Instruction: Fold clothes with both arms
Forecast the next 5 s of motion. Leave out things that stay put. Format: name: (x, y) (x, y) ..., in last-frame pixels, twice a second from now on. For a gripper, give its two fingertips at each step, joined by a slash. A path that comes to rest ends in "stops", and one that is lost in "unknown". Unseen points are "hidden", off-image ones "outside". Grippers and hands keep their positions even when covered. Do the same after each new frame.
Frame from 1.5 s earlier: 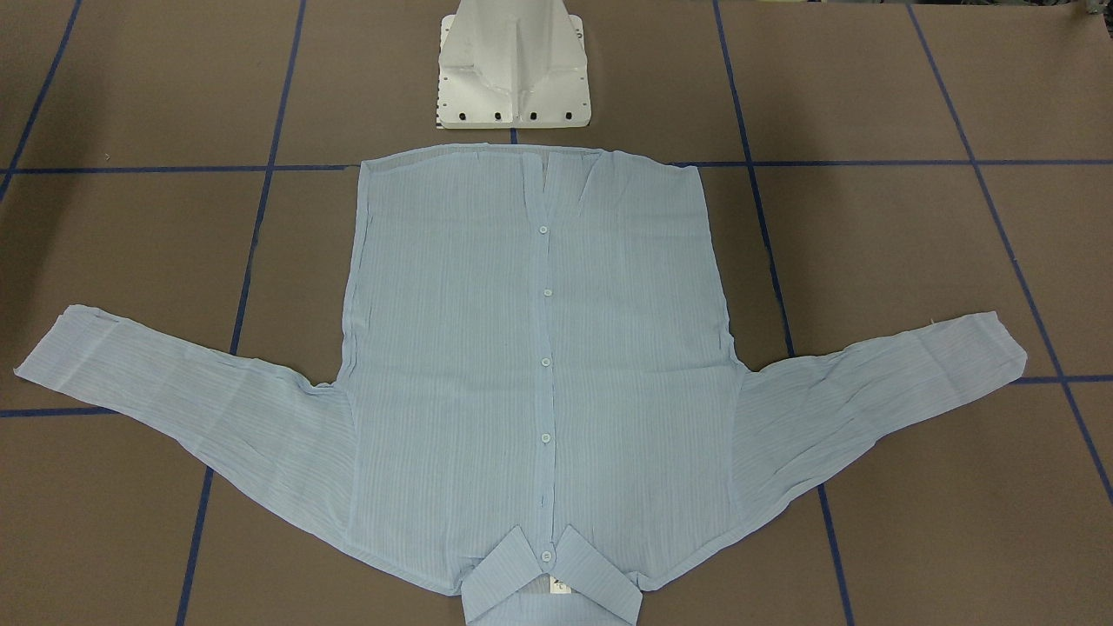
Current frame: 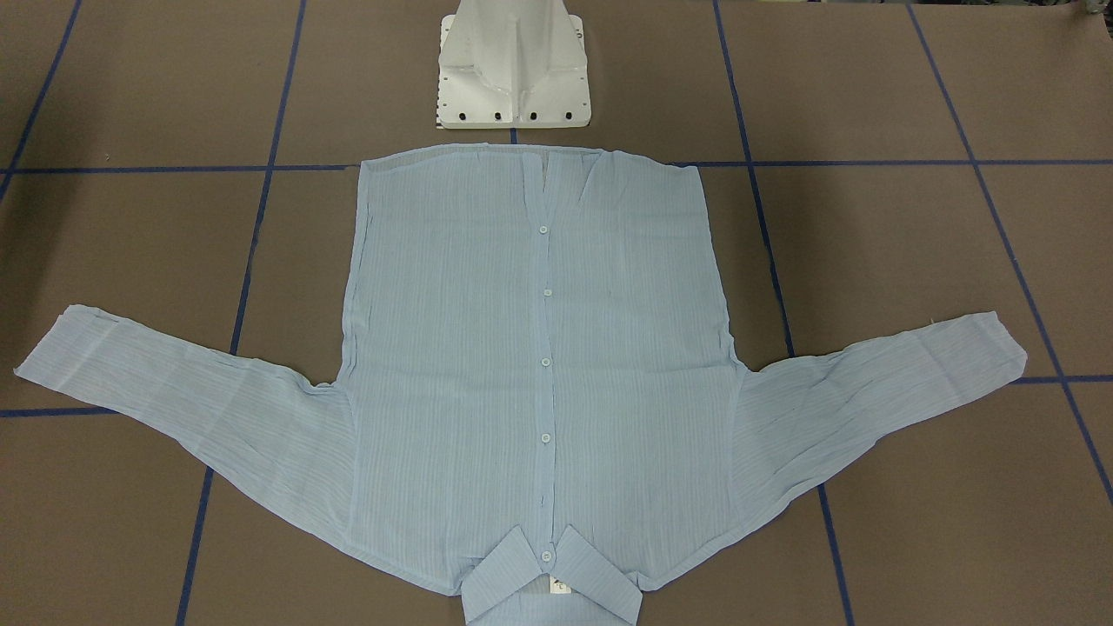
light blue button-up shirt: (536, 383) (536, 383) (536, 383) (536, 383) (536, 383) (536, 383) (543, 382) (557, 382) (572, 381) (577, 380) (581, 379)
robot's right gripper: outside outside (60, 341)/(5, 334) (73, 346)/(30, 340) (60, 349)/(37, 345) (49, 348)/(48, 348) (82, 348)/(82, 348) (237, 400)/(237, 400) (456, 411)/(456, 411) (601, 365)/(601, 365) (648, 336)/(648, 336)

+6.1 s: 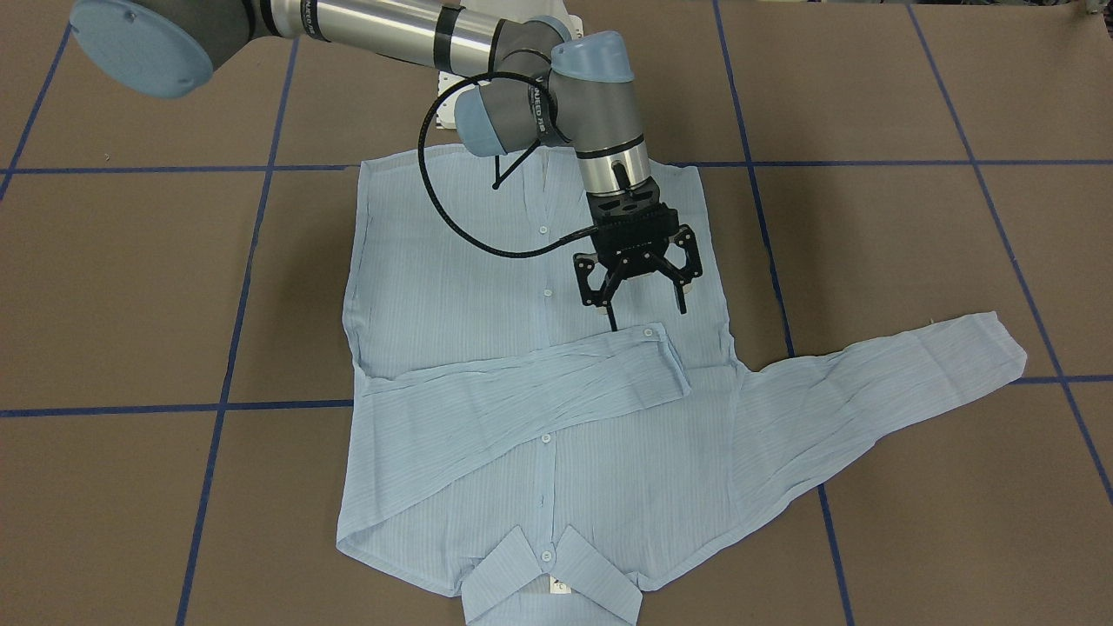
robot's left gripper: outside outside outside/(1091, 283) (1088, 317)/(1036, 301) (1033, 322)/(983, 306) (1023, 325)/(966, 308) (1020, 330)/(979, 320) (1004, 326)/(983, 321) (997, 322)/(976, 316) (989, 319)/(978, 316) (973, 318)/(973, 318)
robot's right gripper: (632, 358)/(560, 366) (389, 439)/(304, 450) (120, 412)/(24, 435) (35, 400)/outside stops

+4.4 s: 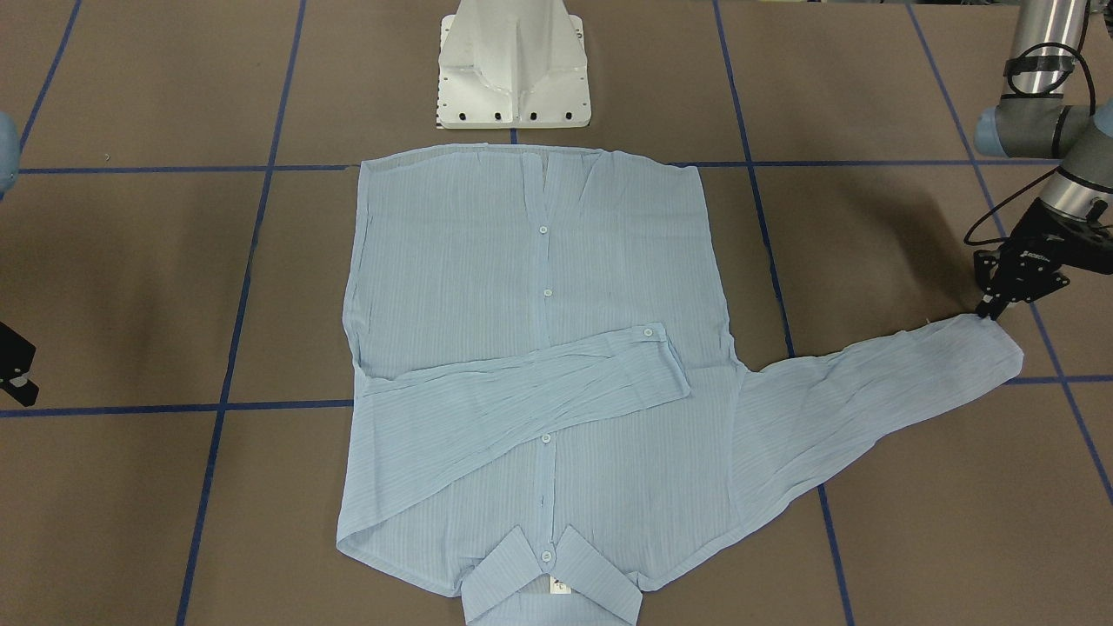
light blue button-up shirt: (584, 377) (583, 377) (580, 377) (563, 379) (554, 378) (548, 377) stops
robot's left gripper: (992, 320)/(975, 316) (977, 318)/(976, 318) (926, 324)/(925, 324) (778, 352)/(778, 352) (554, 347)/(553, 347) (470, 319)/(469, 319) (450, 296)/(434, 287) (502, 295)/(446, 262) (602, 289)/(547, 251) (712, 256)/(654, 226) (727, 206)/(674, 190)
robot's right gripper: (30, 399)/outside (31, 399)/outside (30, 400)/outside (30, 401)/outside (28, 399)/outside (26, 399)/outside (27, 397)/outside (85, 374)/outside (258, 309)/(183, 318) (315, 229)/(250, 232) (322, 184)/(262, 184)

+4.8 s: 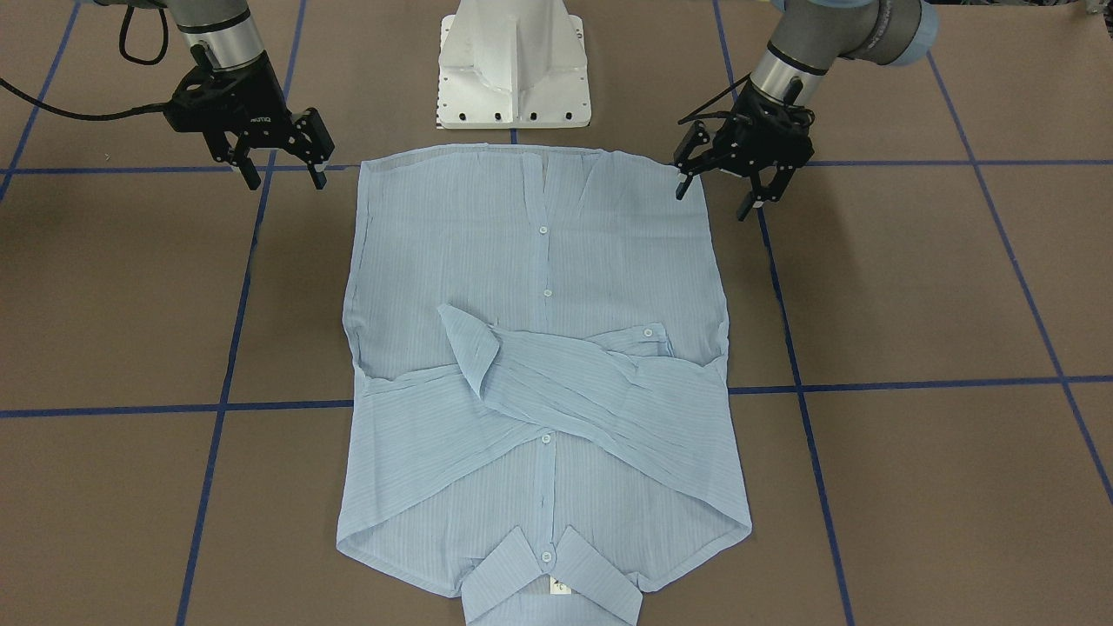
robot's left gripper: (736, 220)/(680, 200) (714, 186)/(663, 177) (703, 185)/(673, 182) (698, 185)/(681, 184) (697, 182)/(681, 180) (698, 180)/(681, 179) (700, 180)/(681, 178) (703, 180)/(682, 178) (691, 179)/(688, 179) (679, 176)/(679, 176) (674, 176)/(674, 175)
robot's right gripper: (320, 189)/(259, 190) (325, 182)/(265, 182) (325, 182)/(265, 183) (327, 181)/(267, 182) (327, 182)/(267, 183) (327, 184)/(267, 184) (328, 184)/(268, 185) (329, 184)/(269, 185) (329, 184)/(269, 184) (343, 176)/(286, 176) (364, 168)/(312, 168)

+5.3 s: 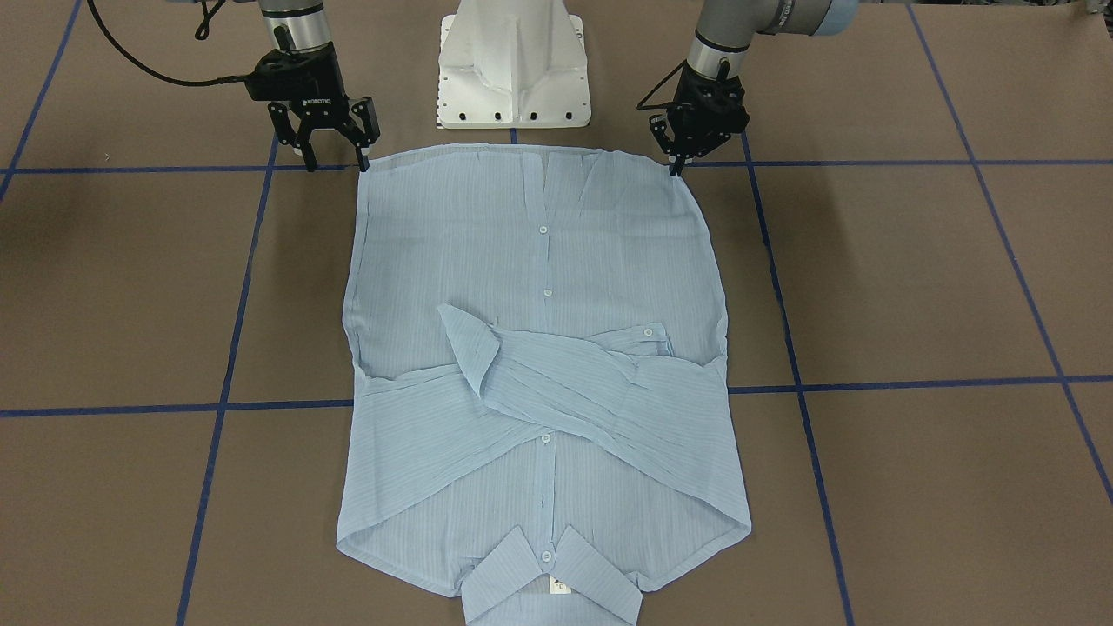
light blue button-up shirt: (543, 376) (543, 376) (543, 376) (543, 376) (543, 376) (540, 374) (529, 332) (517, 279) (519, 279) (522, 293) (527, 324)
robot's left gripper: (674, 176)/(673, 176) (674, 178)/(674, 178) (673, 177)/(673, 177) (672, 176)/(671, 176) (671, 175)/(671, 175) (666, 173)/(666, 173) (649, 107)/(649, 107) outside (647, 68)/(647, 68) (674, 163)/(674, 163) (681, 264)/(680, 264)
robot's right gripper: (367, 176)/(325, 176) (375, 169)/(341, 169) (374, 167)/(345, 168) (379, 166)/(356, 167) (380, 168)/(366, 169) (372, 166)/(372, 166) (343, 105)/(343, 105) (328, 8)/(328, 8) (328, 47)/(328, 47) (340, 143)/(340, 143) (352, 275)/(352, 275)

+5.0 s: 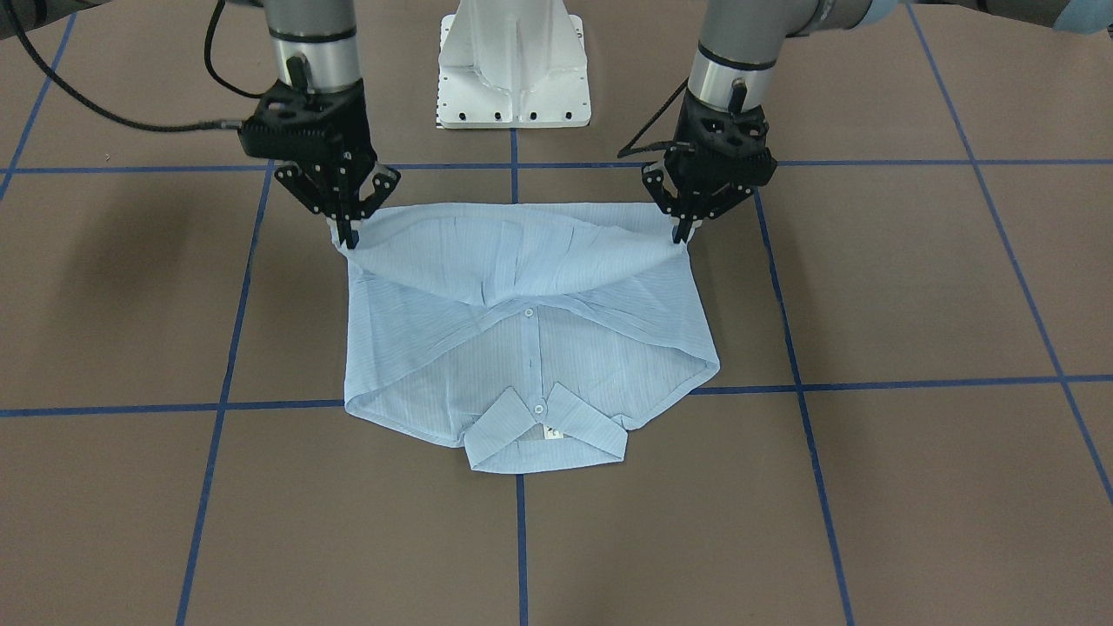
light blue button-up shirt: (527, 323) (529, 332) (529, 338) (526, 341) (525, 343) (525, 343) (525, 343) (528, 343) (564, 343) (599, 344) (623, 344)
robot's left gripper: (680, 259)/(680, 259) (692, 356)/(692, 356) (710, 388)/(709, 388) (722, 401)/(711, 400) (747, 372)/(686, 359) (744, 282)/(687, 267) (704, 245)/(655, 233) (691, 244)/(657, 236) (679, 243)/(678, 243) (751, 273)/(751, 272) (869, 395)/(869, 395)
robot's right gripper: (352, 269)/(352, 269) (331, 367)/(331, 367) (324, 394)/(324, 394) (343, 383)/(341, 383) (375, 375)/(316, 371) (374, 369)/(305, 365) (375, 369)/(306, 365) (377, 368)/(308, 363) stops

